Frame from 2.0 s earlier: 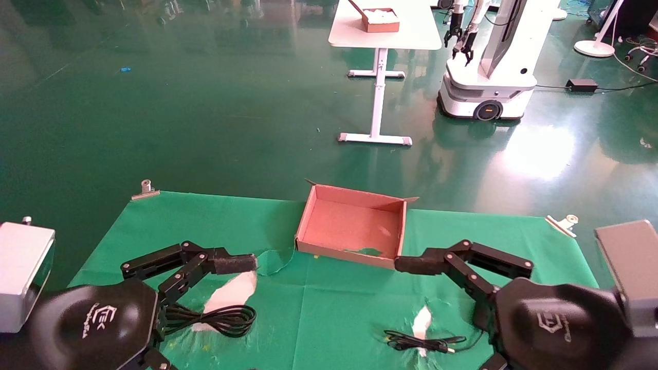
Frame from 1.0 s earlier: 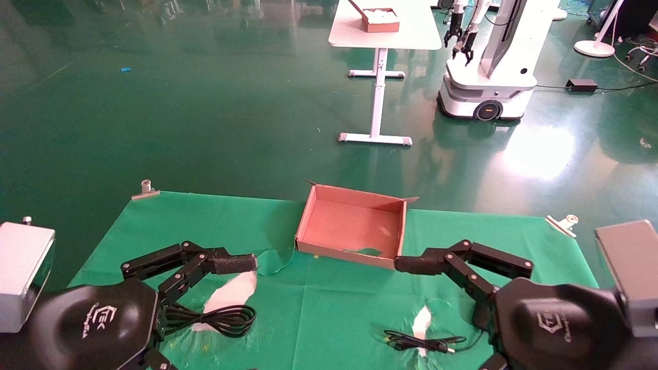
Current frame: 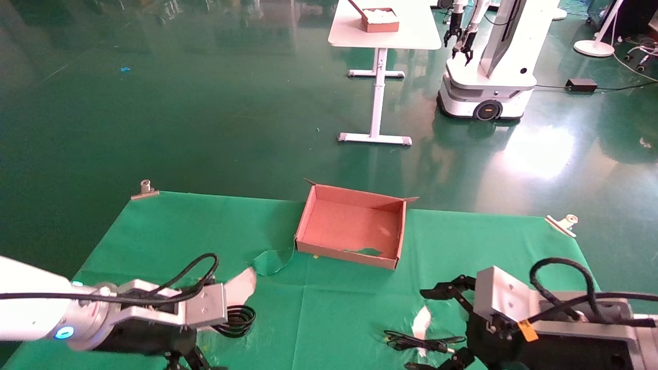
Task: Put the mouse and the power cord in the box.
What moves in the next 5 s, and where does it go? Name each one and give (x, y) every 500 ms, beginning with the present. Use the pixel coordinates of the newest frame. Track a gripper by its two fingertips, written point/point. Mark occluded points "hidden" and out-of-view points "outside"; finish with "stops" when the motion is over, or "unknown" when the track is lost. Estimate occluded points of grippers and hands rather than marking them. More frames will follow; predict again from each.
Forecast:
black coiled power cord: (200, 320) (200, 320) (200, 319) (200, 319) (200, 319) (200, 319) (200, 312) (200, 306) (201, 301) (228, 272) (326, 198)
black wired mouse: hidden hidden (489, 308) (489, 308) (489, 308) (489, 308) (489, 308) (489, 308) (489, 308) (493, 303) (503, 272)
robot's left gripper: outside/(221, 323) (210, 355)/(212, 311) (202, 326)/(202, 287) (201, 323)/(200, 284) (201, 322)/(201, 284) (201, 322)/(200, 284) (201, 319)/(201, 287) (203, 312)/(203, 294) (203, 306)/(203, 300) (234, 264)/(234, 258) (322, 203)/(321, 198)
robot's right gripper: (413, 351)/(424, 296) (414, 351)/(425, 297) (420, 352)/(432, 298) (428, 357)/(435, 308) (421, 342)/(425, 300) (423, 346)/(427, 305) (422, 342)/(425, 306) (420, 334)/(422, 313) (420, 327)/(421, 320) (432, 283)/(432, 280) (482, 203)/(483, 200)

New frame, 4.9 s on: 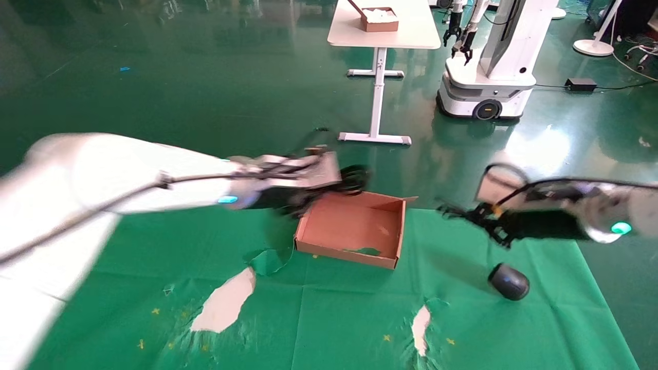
black coiled power cord: (322, 193) (342, 216) (344, 238) stops
black wired mouse: (509, 282) (480, 235) (485, 255) (473, 239) (374, 211) (347, 211) (359, 218) (362, 221) stops
robot's left gripper: (309, 206)/(309, 201) (334, 211)/(335, 206) (331, 210)/(332, 201) (264, 175)/(261, 154) (222, 170)/(215, 138) (221, 172)/(214, 136) (221, 172)/(214, 136) (221, 172)/(214, 136) (221, 172)/(214, 137) (225, 191)/(216, 157) (254, 257)/(239, 226)
robot's right gripper: (471, 214)/(472, 211) (503, 187)/(504, 184) (486, 180)/(488, 177) (452, 158)/(453, 155) (365, 145)/(365, 142) (353, 176)/(353, 173) (355, 181)/(356, 174) (353, 203)/(357, 184) (348, 238)/(361, 205) (351, 259)/(370, 218) (371, 293)/(386, 235)

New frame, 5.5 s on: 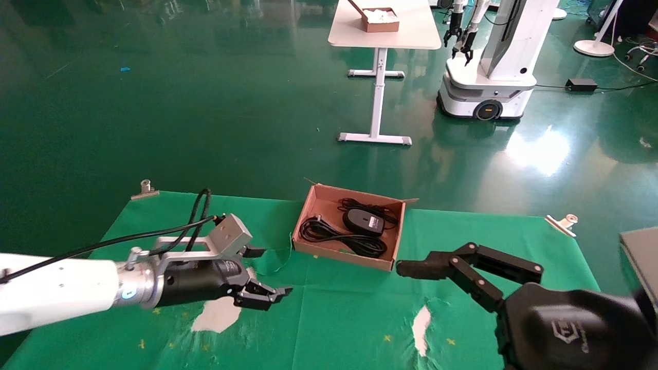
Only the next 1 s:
robot's left gripper: (285, 288)/(267, 256) (291, 302)/(275, 257) (249, 366)/(248, 275)

